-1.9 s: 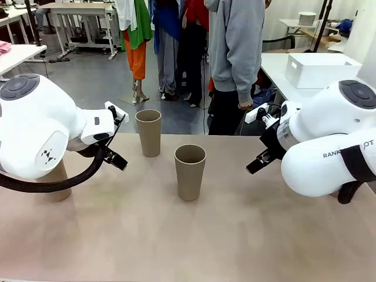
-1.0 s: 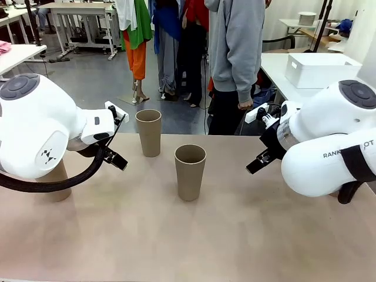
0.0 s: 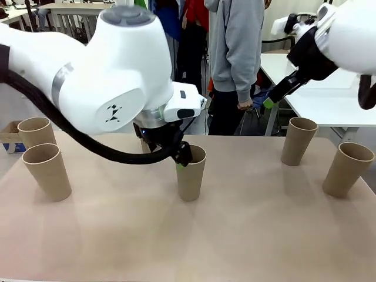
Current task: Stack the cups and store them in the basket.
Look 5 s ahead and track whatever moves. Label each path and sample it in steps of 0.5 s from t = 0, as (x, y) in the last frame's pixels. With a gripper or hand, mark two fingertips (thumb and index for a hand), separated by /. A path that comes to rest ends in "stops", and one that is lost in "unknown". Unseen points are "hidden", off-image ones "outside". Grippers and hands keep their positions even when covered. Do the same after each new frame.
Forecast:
hand on the left: (251, 107)/(248, 108) (251, 107)/(248, 108) (251, 106)/(248, 108) (251, 106)/(248, 107) (251, 106)/(248, 107) (251, 106)/(248, 107) (251, 107)/(248, 108) (251, 107)/(248, 108) (250, 106)/(247, 107) (244, 102)/(241, 104) (227, 104)/(224, 105)
robot's left gripper: (181, 167)/(156, 150) (172, 146)/(148, 131) (98, 104)/(89, 99) outside outside/(4, 92) outside/(6, 97) outside/(0, 94) stops
robot's right gripper: (287, 94)/(266, 105) (295, 83)/(275, 93) (351, 71)/(343, 76) outside stops

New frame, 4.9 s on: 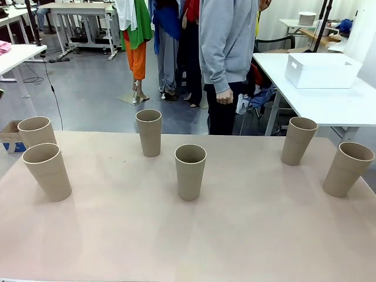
hand on the left: (233, 101)/(229, 103) (207, 114)/(202, 115) (177, 128)/(173, 128) (147, 126)/(143, 129) outside outside outside outside outside outside outside
hand on the right: outside outside (234, 115)/(237, 116) (227, 124)/(230, 125) (224, 129)/(227, 130) (225, 128)/(227, 129) (226, 127)/(228, 128) (222, 129)/(225, 131) (222, 131)/(225, 132) stops
robot's right gripper: outside outside outside outside outside outside outside outside outside (375, 99)/outside outside

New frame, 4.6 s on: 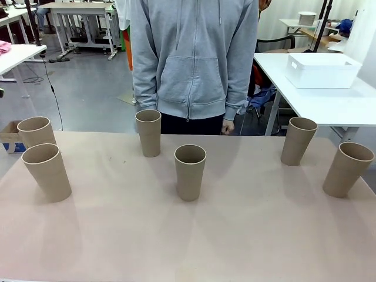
robot's left gripper: outside/(3, 94) outside/(0, 100) outside (6, 88)/(14, 74) (12, 101)/(19, 87) (13, 106)/(20, 92) (12, 106)/(20, 91) outside outside/(3, 116) (3, 138)/(15, 123) (18, 147)/(30, 132)
robot's right gripper: outside outside outside outside outside outside outside outside outside (375, 156)/outside (373, 157)/outside

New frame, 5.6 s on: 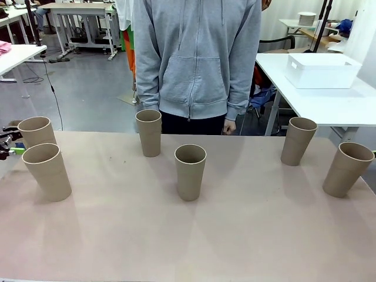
tan cup: (347, 169) (346, 169) (346, 169) (347, 169) (346, 169) (345, 168) (344, 168) (341, 167) (338, 167) stops
robot's left gripper: (27, 152)/(37, 136) (27, 152)/(37, 136) (31, 153)/(41, 138) (35, 154)/(45, 138) (39, 157)/(48, 141) (41, 158)/(50, 142) (41, 157)/(51, 142) (41, 156)/(52, 141) (43, 156)/(54, 140) stops
robot's right gripper: (372, 157)/outside (370, 157)/outside (361, 156)/outside (353, 156)/(372, 174) (347, 161)/(365, 179) (341, 163)/(358, 181) (339, 162)/(355, 180) (334, 162)/(350, 180) (326, 163)/(343, 180) (320, 163)/(338, 180) (320, 164)/(337, 180)

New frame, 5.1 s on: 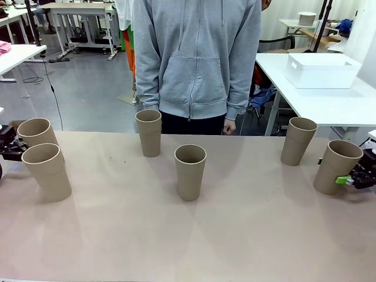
tan cup: (43, 143) (46, 143) (47, 143) (47, 143) (46, 141) (33, 125) (8, 92) (25, 95) (49, 110) (66, 120) (73, 127)
tan cup: (337, 167) (336, 167) (335, 166) (336, 166) (339, 164) (342, 156) (345, 140) (341, 132) (326, 129) (302, 133) (293, 133)
robot's left gripper: (45, 153)/(56, 138) (50, 153)/(61, 138) (52, 152)/(62, 138) (57, 149)/(63, 142) (53, 152)/(62, 139) (39, 134)/(48, 120) (10, 99)/(21, 85) (21, 97)/(35, 82) (77, 139)/(90, 121) (79, 136)/(93, 117) (81, 141)/(95, 122)
robot's right gripper: (319, 164)/(337, 180) (318, 164)/(336, 181) (316, 165)/(332, 179) (320, 165)/(331, 175) (320, 164)/(335, 178) (326, 148)/(340, 164) (324, 137)/(336, 154) (321, 130)/(332, 149) (303, 122)/(311, 140) (281, 129)/(288, 147) (274, 130)/(280, 147)

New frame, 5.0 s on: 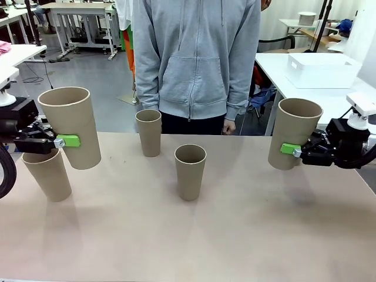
tan cup: (73, 127) (81, 135) stops
tan cup: (49, 172) (49, 172) (49, 172) (49, 172) (49, 172) (49, 172) (49, 172) (57, 146) (74, 33) (68, 38) (61, 62)
tan cup: (298, 141) (298, 141) (298, 141) (298, 141) (298, 141) (298, 141) (298, 141) (299, 113) (307, 31) (309, 45) (310, 69)
hand on the left: outside outside outside outside (106, 112)/(98, 107) (63, 118)/(35, 113) (61, 144)/(28, 151) (69, 124)/(39, 129) outside outside (83, 35)/(29, 49)
hand on the right: (224, 132)/(228, 134) (224, 132)/(228, 134) (224, 132)/(228, 134) (239, 126)/(244, 127) (275, 111)/(284, 109) (310, 113)/(341, 110) (294, 122)/(320, 126) (288, 96)/(317, 104) outside outside (290, 40)/(343, 46)
robot's left gripper: (81, 141)/(95, 122) (88, 150)/(103, 130) stops

